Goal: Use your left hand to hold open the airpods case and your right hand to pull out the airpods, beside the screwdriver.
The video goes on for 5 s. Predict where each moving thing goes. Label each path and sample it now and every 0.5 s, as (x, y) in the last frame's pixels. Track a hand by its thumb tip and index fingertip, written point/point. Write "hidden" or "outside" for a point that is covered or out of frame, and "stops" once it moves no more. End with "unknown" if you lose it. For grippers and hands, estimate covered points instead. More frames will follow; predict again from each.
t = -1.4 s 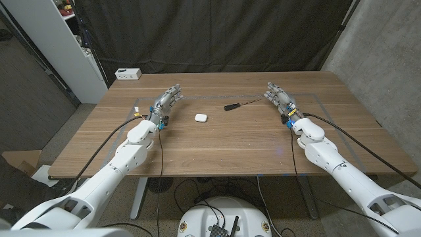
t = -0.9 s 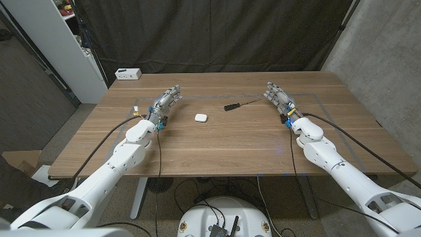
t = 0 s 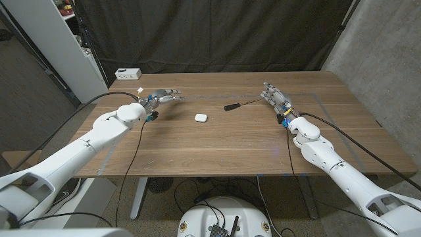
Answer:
left robot hand: (184, 98)/(181, 92) (189, 104)/(187, 97) (195, 110)/(193, 102) (197, 114)/(198, 108) (197, 114)/(199, 112) (195, 113)/(199, 114) (194, 111)/(197, 111) (194, 109)/(196, 103) (194, 110)/(195, 100) (190, 108)/(193, 97) (191, 109)/(197, 97)
right robot hand: (261, 94)/(265, 83) (263, 95)/(267, 84) (264, 96)/(268, 85) (267, 98)/(271, 87) (270, 99)/(275, 88) (271, 100)/(276, 89) (271, 101)/(276, 90) (271, 100)/(275, 89) (270, 99)/(275, 87) (268, 98)/(272, 87) (266, 98)/(270, 87)

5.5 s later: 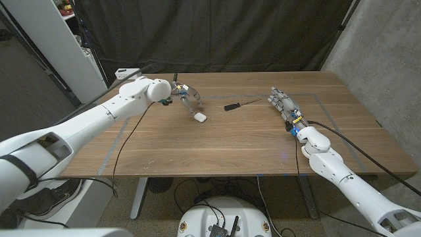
left robot hand: (194, 115)/(201, 105) (195, 116)/(201, 108) (197, 118)/(202, 111) (198, 120)/(202, 112) (197, 118)/(202, 110) (197, 118)/(201, 110) (196, 120)/(201, 112) (196, 123)/(201, 114) (196, 124)/(200, 115) stops

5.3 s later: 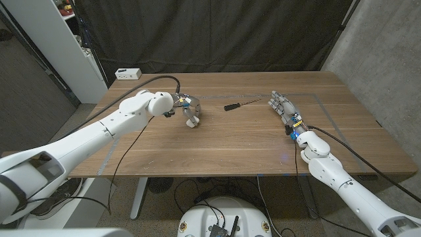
white AirPods case: (193, 122) (193, 121) (191, 123) (193, 117) (205, 98) (218, 76) (224, 74) (224, 77) stops
left robot hand: (195, 124)/(197, 116) (195, 123)/(198, 115) (193, 123)/(196, 116) (195, 117)/(197, 110) (206, 97)/(209, 90) (218, 74)/(222, 68) (224, 72)/(226, 67) (226, 75)/(228, 69) stops
right robot hand: (269, 103)/(273, 92) (268, 103)/(272, 92) (268, 104)/(272, 93) (266, 105)/(269, 94) (253, 101)/(252, 93) (237, 96)/(232, 92) (230, 90)/(227, 86) (226, 83)/(223, 80) (225, 81)/(222, 78) stops

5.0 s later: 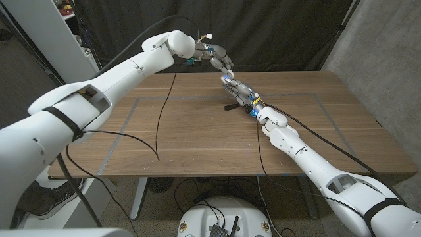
white AirPods case: (228, 76) (228, 75) (229, 74) (230, 74) (230, 74) (231, 73) (233, 72) (236, 71) (238, 69) (238, 68) (235, 68)
left robot hand: (229, 75)/(230, 69) (229, 73)/(229, 68) (227, 72)/(229, 67) (228, 72)/(230, 68) (228, 72)/(230, 68) (220, 73)/(224, 70) (214, 69)/(221, 68) (216, 66)/(221, 62) (220, 67)/(221, 60) (221, 70)/(220, 66) (224, 70)/(223, 66)
right robot hand: (226, 80)/(224, 76) (226, 79)/(224, 76) (227, 78)/(225, 76) (228, 77)/(226, 76) (228, 78)/(226, 76) (229, 78)/(227, 76) (231, 78)/(229, 76) (234, 77)/(234, 74) (236, 75)/(240, 72) (236, 74)/(242, 71) (232, 75)/(239, 71)

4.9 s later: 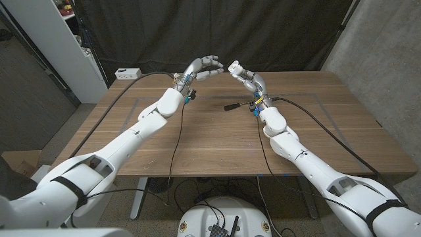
white earbud: (232, 69) (228, 70) (225, 70) (224, 70) (222, 70) (218, 70) (208, 85) (202, 102) (199, 110) (196, 113) (196, 113)
left robot hand: (223, 70)/(222, 66) (226, 72)/(225, 67) (224, 73)/(224, 68) (223, 73)/(223, 68) (222, 72)/(221, 68) (217, 71)/(216, 68) (206, 85)/(208, 82) (201, 101)/(202, 99) (198, 109)/(199, 105) (196, 111)/(196, 104) (201, 95)/(201, 87)

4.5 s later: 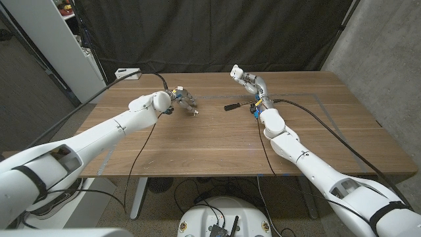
white AirPods case: (237, 72) (235, 72) (233, 72) (231, 72) (229, 72) (226, 72) (224, 71) (223, 71) (223, 73) (224, 74) (228, 73)
white earbud: (236, 70) (234, 70) (232, 70) (230, 70) (228, 70) (225, 70) (222, 69) stops
left robot hand: (195, 112)/(196, 105) (201, 96)/(201, 89) (207, 80)/(206, 72) (212, 70)/(211, 62) (218, 65)/(218, 59) (220, 68)/(220, 62) (220, 71)/(221, 66) (219, 73)/(220, 67) (219, 73)/(220, 68) (218, 72)/(220, 68) (217, 70)/(218, 66)
right robot hand: (235, 79)/(241, 74) (233, 79)/(240, 74) (231, 78)/(238, 73) (229, 78)/(236, 73) (228, 78)/(234, 73) (225, 78)/(231, 73) (223, 78)/(230, 72) (220, 78)/(228, 72) (221, 80)/(228, 73) (222, 80)/(229, 73) (227, 79)/(233, 74)

